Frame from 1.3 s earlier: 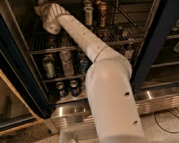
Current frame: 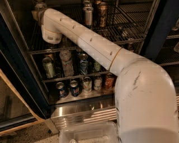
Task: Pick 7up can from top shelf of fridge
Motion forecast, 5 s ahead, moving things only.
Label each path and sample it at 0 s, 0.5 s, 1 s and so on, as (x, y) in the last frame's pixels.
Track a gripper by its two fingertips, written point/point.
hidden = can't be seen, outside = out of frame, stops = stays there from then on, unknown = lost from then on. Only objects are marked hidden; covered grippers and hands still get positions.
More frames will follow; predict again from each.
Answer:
silver-green 7up can: (42, 11) (38, 10) (37, 10) (37, 11) (38, 16) (39, 20) (39, 20) (40, 21) (40, 23) (40, 25) (40, 25)
robot gripper: (34, 11)/(48, 11) (30, 10)/(44, 9) (29, 11)/(43, 10) (29, 13)/(44, 12) (30, 17)/(45, 16) (30, 20)/(47, 19) (30, 21)/(47, 20) (31, 22)/(48, 21) (30, 23)/(49, 22) (29, 25)/(48, 24) (29, 26)/(50, 25)

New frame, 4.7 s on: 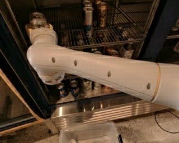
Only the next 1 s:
silver-green 7up can: (39, 25) (40, 27) (39, 31)
robot gripper: (29, 25)/(48, 25) (29, 27)/(50, 26) (27, 30)/(50, 30)

